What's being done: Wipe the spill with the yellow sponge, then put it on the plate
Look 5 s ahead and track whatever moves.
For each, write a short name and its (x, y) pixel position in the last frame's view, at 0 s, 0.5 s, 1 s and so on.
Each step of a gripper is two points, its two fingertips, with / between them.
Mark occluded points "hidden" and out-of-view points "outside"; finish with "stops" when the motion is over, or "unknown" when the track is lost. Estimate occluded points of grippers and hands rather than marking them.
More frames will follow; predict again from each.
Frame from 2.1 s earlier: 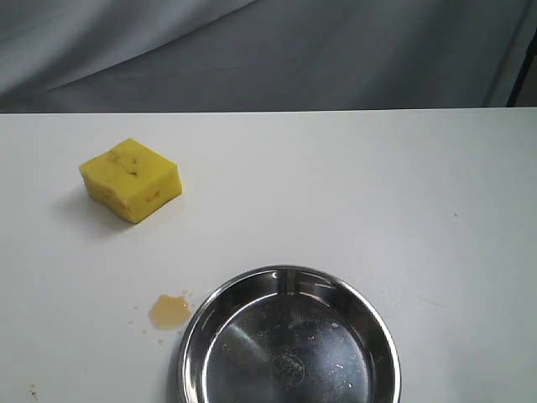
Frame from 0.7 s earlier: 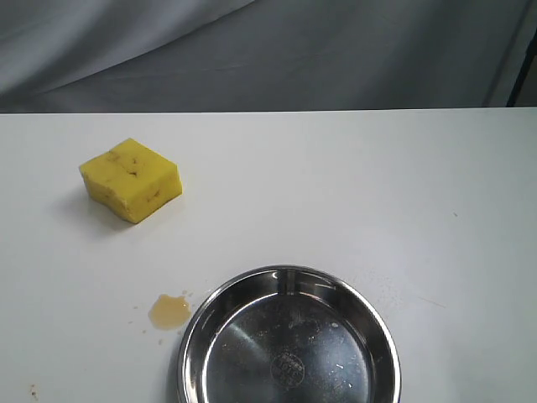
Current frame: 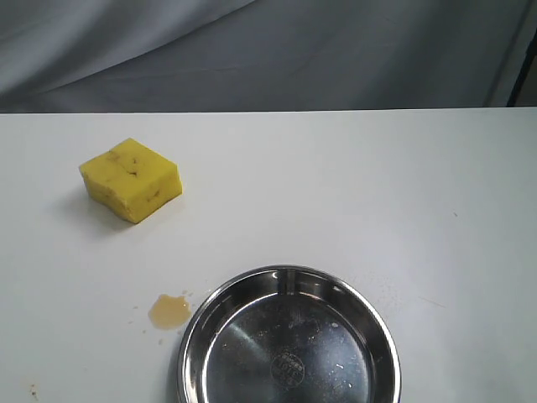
yellow sponge: (131, 180) (131, 180) (131, 180) (131, 180) (131, 180) (131, 179) (131, 185) (120, 231) (110, 277) (132, 284) (176, 266)
robot's right gripper: outside outside (290, 155)/(290, 155) (181, 163)/(205, 150) (141, 163)/(181, 154) (144, 171)/(183, 165) (160, 170)/(165, 169) (139, 151)/(142, 150) (131, 264)/(133, 262) (102, 301)/(104, 298) (196, 267)/(197, 264)

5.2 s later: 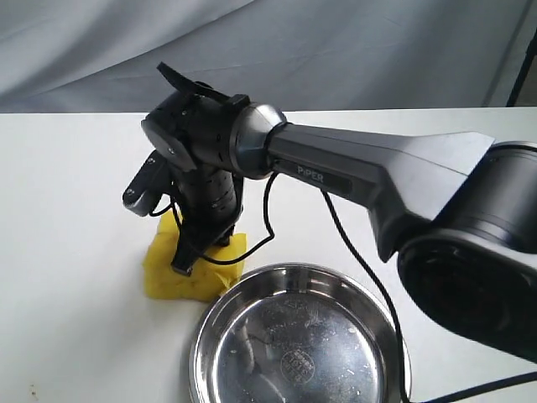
yellow sponge: (193, 259) (129, 312) (131, 309) (191, 252) (202, 244) (205, 242) (208, 240) (191, 259) (147, 304) (120, 328) (112, 330)
robot's right gripper: (222, 243)/(223, 241) (136, 313)/(137, 310) (163, 284)/(164, 282) (241, 229)/(242, 227) (192, 273)/(193, 271) (117, 353)/(118, 350) (200, 251)/(201, 249) (236, 235)/(237, 233) (175, 292)/(176, 290) (149, 302)/(152, 294) (83, 312)/(117, 254)

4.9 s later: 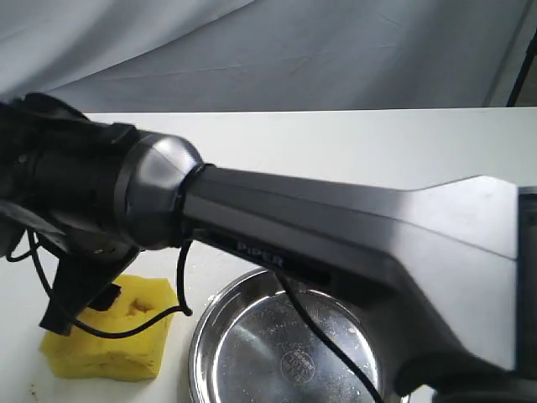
yellow sponge: (111, 329) (116, 333) (117, 340) (49, 374) (76, 349) (120, 325) (134, 313) (134, 313) (135, 315) (125, 330) (123, 340)
robot's right gripper: (113, 295)/(142, 240) (75, 401)/(96, 341) (92, 350)/(93, 348) outside (74, 324)/(75, 323) (160, 299)/(165, 298) (178, 269)/(199, 260) (152, 243)/(166, 217) (102, 313)/(118, 267) (129, 325)/(131, 316) (103, 366)/(103, 363)

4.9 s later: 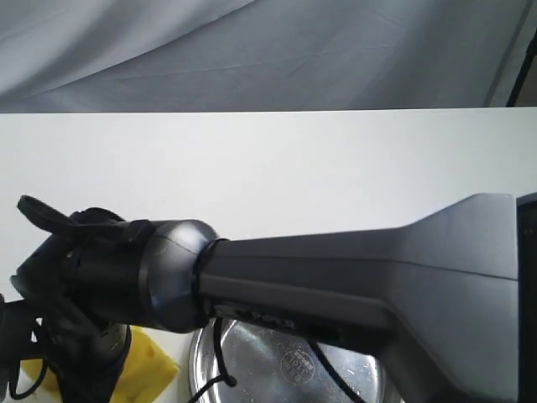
yellow sponge: (102, 361) (156, 304) (113, 346) (143, 308) (184, 273) (126, 331) (127, 326) (146, 303) (102, 336) (155, 264) (238, 212)
robot's right gripper: (91, 382)/(92, 379) (202, 256)/(203, 253) (108, 352)/(108, 349) (105, 337)/(106, 335) (215, 234)/(215, 232) (83, 379)/(83, 376) (123, 310)/(123, 308) (162, 277)/(162, 275) (59, 370)/(59, 367) (164, 262)/(165, 261) (235, 208)/(236, 206)

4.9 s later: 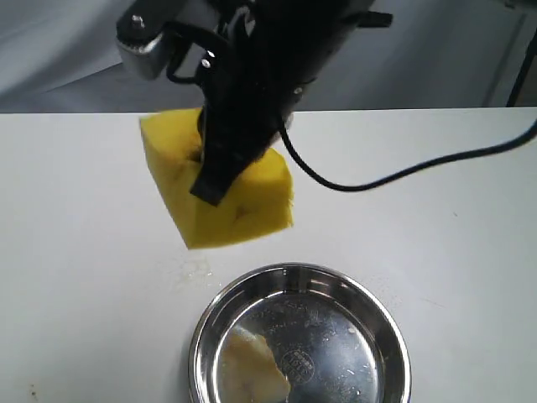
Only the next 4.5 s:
yellow sponge: (218, 179) (317, 344) stops
robot's right gripper: (206, 161)/(207, 159) (304, 332)/(311, 320) (295, 290)/(315, 269) (478, 214)/(478, 214) outside outside outside outside outside outside

